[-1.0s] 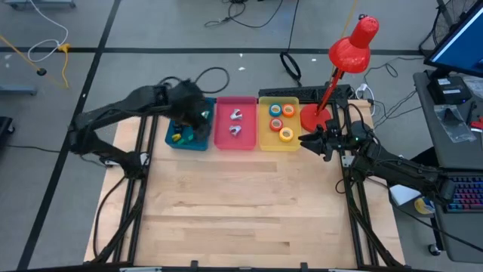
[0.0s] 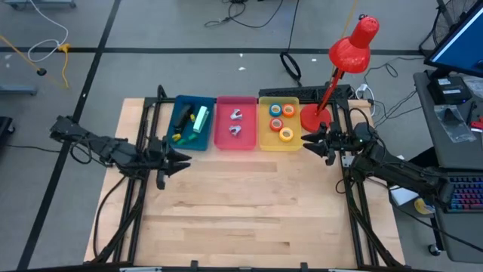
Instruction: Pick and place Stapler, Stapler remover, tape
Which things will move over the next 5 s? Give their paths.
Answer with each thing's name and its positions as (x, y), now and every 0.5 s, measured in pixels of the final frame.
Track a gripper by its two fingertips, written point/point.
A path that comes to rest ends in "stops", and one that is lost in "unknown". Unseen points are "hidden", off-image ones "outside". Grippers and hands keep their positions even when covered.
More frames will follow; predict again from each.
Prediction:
robot's left gripper: (192, 157)/(192, 163) (190, 162)/(189, 167) (187, 158)/(187, 163) (187, 147)/(187, 152) (187, 147)/(188, 151) stops

